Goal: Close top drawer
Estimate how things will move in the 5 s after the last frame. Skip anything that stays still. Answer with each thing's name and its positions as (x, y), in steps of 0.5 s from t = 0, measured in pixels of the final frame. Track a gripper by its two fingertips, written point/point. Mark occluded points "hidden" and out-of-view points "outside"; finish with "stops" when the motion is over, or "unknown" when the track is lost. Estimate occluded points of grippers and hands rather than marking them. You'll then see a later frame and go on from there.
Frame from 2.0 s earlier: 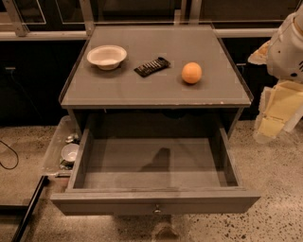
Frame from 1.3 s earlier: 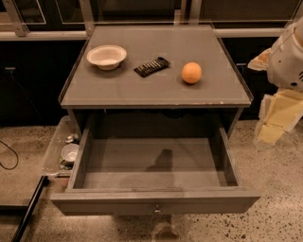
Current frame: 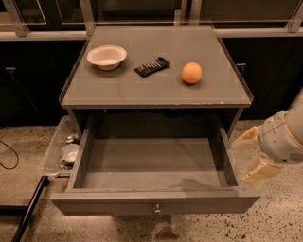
grey top drawer: (155, 165) (155, 165) (155, 165) (155, 165) (155, 165) (155, 165) (155, 165) (155, 165) (155, 164) (155, 155) (155, 150)
robot gripper with yellow fingers: (232, 146)/(241, 181) (234, 155)/(238, 168) (226, 171)/(227, 176) (215, 195)/(217, 201) (205, 212)/(206, 218) (198, 213)/(200, 218) (196, 211)/(197, 217) (195, 209)/(197, 221) (192, 201)/(198, 234) (194, 183)/(204, 227) (194, 172)/(194, 181)

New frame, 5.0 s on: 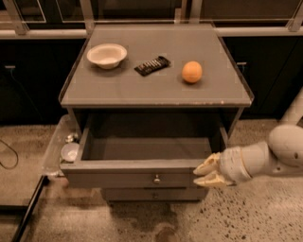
grey top drawer: (155, 150) (155, 144) (154, 142) (154, 141) stops
robot gripper with yellow fingers: (194, 172)/(194, 181) (198, 162)/(199, 165) (199, 159)/(200, 163) (199, 159)/(200, 163) (198, 144)/(202, 171) (199, 125)/(205, 176) (204, 117)/(206, 167) (200, 127)/(201, 157) (199, 137)/(199, 144) (198, 137)/(199, 145) (200, 141)/(202, 148)

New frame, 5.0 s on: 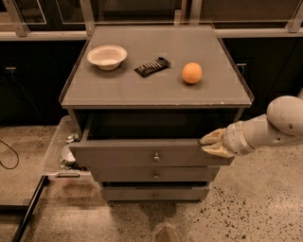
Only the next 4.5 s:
grey top drawer: (154, 139) (154, 142) (154, 142) (154, 140) (154, 139) (154, 138) (154, 132) stops
robot gripper with yellow fingers: (200, 141)/(202, 148) (204, 155)/(205, 159) (201, 157)/(202, 161) (200, 159)/(201, 163) (201, 159)/(202, 163) (201, 150)/(203, 175) (205, 136)/(211, 187) (206, 134)/(214, 185) (209, 126)/(222, 180) (210, 106)/(229, 164)

